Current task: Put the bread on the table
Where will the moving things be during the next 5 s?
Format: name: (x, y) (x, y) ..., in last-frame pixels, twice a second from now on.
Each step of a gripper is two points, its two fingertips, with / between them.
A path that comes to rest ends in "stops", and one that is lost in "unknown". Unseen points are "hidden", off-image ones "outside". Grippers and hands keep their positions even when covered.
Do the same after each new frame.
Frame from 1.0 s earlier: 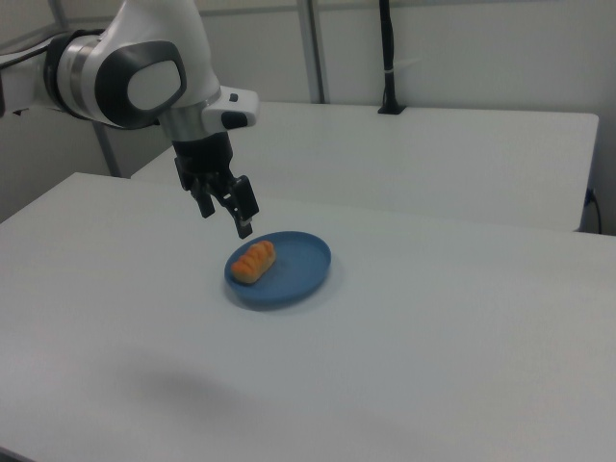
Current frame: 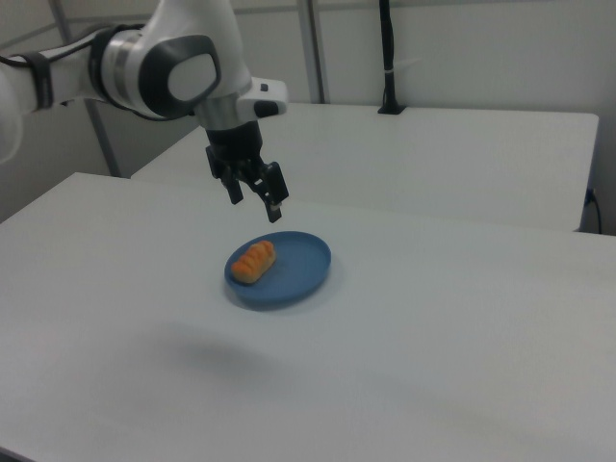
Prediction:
golden bread roll: (253, 262) (253, 262) (254, 263) (254, 264) (259, 247) (222, 217) (174, 182) (126, 191) (78, 235) (39, 277) (49, 307)
gripper: (275, 217)/(240, 201) (282, 245)/(250, 232) (270, 261)/(241, 248) (266, 264)/(248, 257) (263, 255)/(257, 252) (269, 198)/(265, 197) (211, 163)/(207, 162) (99, 179)/(95, 178) (37, 225)/(33, 224) (43, 280)/(40, 279) (55, 308)/(49, 306)

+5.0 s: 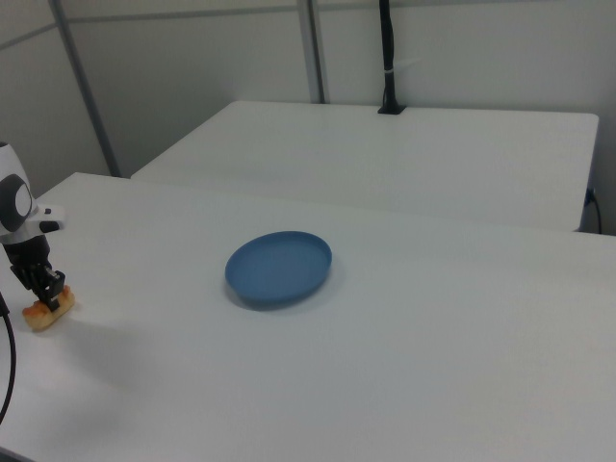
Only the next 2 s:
gripper: (55, 308)/(49, 306) (61, 308)/(37, 298) (64, 289)/(37, 278) (98, 211)/(70, 202) (207, 204)/(172, 194)

